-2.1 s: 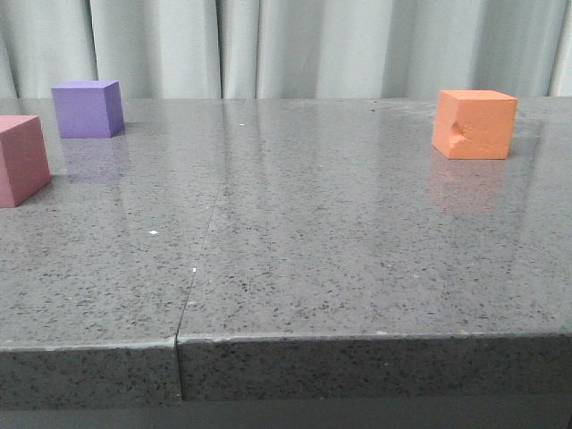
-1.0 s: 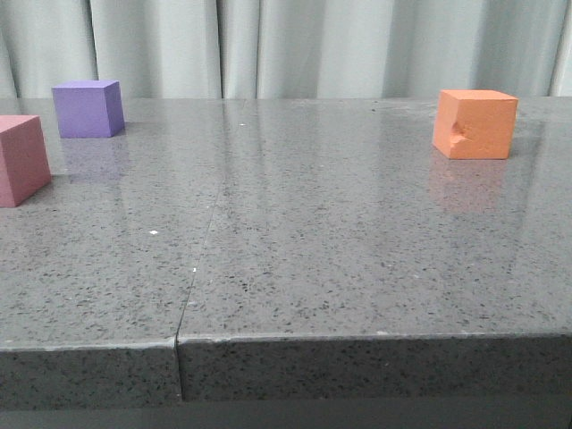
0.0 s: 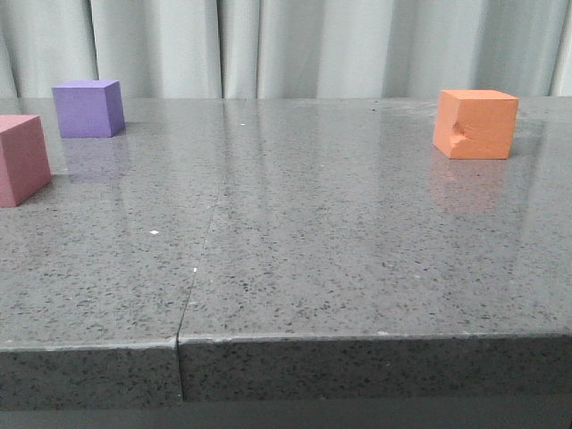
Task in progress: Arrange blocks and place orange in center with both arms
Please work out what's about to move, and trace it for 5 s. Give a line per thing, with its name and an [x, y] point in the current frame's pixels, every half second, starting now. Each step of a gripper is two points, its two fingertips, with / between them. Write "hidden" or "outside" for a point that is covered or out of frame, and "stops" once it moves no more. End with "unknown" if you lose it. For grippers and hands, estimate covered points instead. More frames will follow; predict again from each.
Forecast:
orange block: [475, 124] [475, 124] [475, 124] [475, 124] [475, 124] [475, 124] [477, 120] [467, 104] [382, 71] [304, 96] [297, 125]
right gripper: outside outside outside outside outside [443, 117]/[524, 131] [449, 131]/[511, 141] [439, 112]/[500, 125] [349, 80]/[410, 97] [267, 103]/[333, 124] [259, 130]/[327, 151]

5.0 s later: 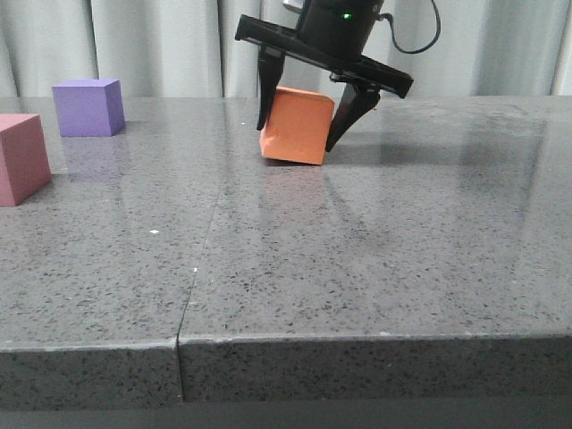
right gripper: [259, 130]/[327, 151] [249, 115]/[328, 141] [251, 73]/[326, 100] [256, 38]/[324, 63] [393, 13]/[406, 16] [458, 11]/[470, 13] [543, 8]/[555, 10] outside outside outside outside

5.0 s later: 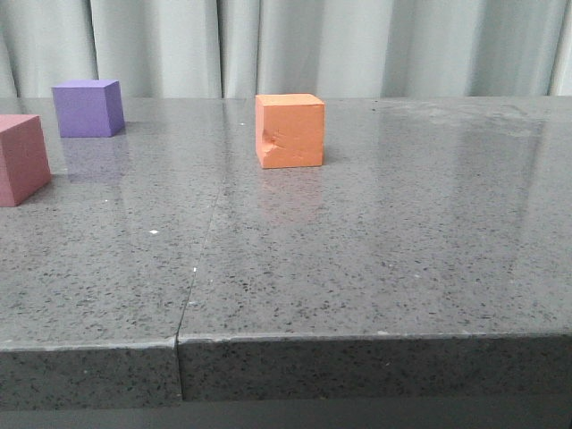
orange block: [290, 131] [290, 131] [290, 131] [290, 131] [290, 131] [290, 131] [290, 131] [290, 131] [290, 127] [257, 31] [168, 7]
left gripper: outside outside outside outside outside [268, 99]/[282, 85] [295, 129]/[303, 113] [300, 134]/[306, 117] [298, 127]/[304, 111] outside outside

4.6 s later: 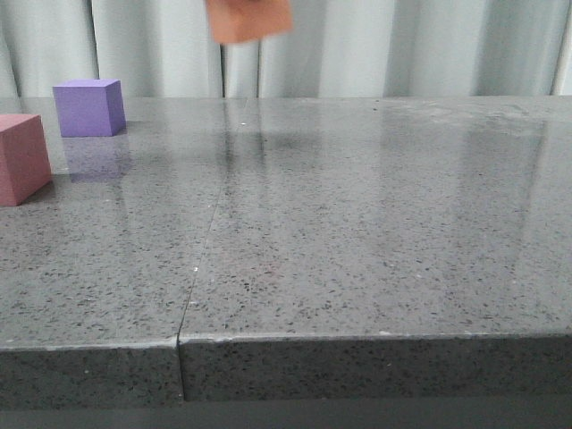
orange block: [248, 7] [148, 6] [47, 6] [19, 41] [46, 95] [55, 118] [55, 124] stops
left gripper: outside outside outside [32, 28]/[1, 34] [66, 84]/[5, 88] [78, 107]/[8, 110] [84, 102]/[4, 109] [69, 69]/[0, 78] [27, 13]/[2, 18] outside outside

